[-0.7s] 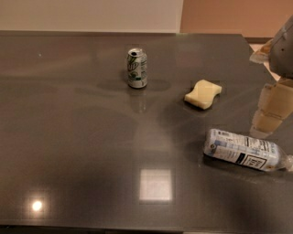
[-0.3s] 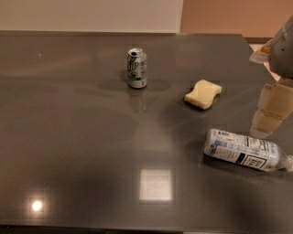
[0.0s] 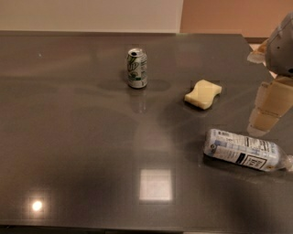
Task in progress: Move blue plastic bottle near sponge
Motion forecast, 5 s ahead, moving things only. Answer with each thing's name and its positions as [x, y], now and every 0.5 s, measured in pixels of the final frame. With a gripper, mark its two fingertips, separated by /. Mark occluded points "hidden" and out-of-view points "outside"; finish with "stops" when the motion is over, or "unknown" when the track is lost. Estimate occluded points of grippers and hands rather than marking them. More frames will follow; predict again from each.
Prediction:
blue plastic bottle: [246, 151] [246, 151] [246, 151] [246, 151] [246, 151] [246, 151] [246, 151] [246, 140] [241, 125] [234, 111] [230, 107]
robot gripper: [255, 133]/[251, 58] [255, 146]/[253, 78] [263, 168]/[260, 99] [266, 183]/[260, 111] [262, 183]/[256, 121] [254, 175]/[251, 129] [247, 167]/[245, 137] [247, 154]/[244, 125] [242, 139]/[237, 111] [234, 124]/[228, 98] [230, 119]/[223, 95]

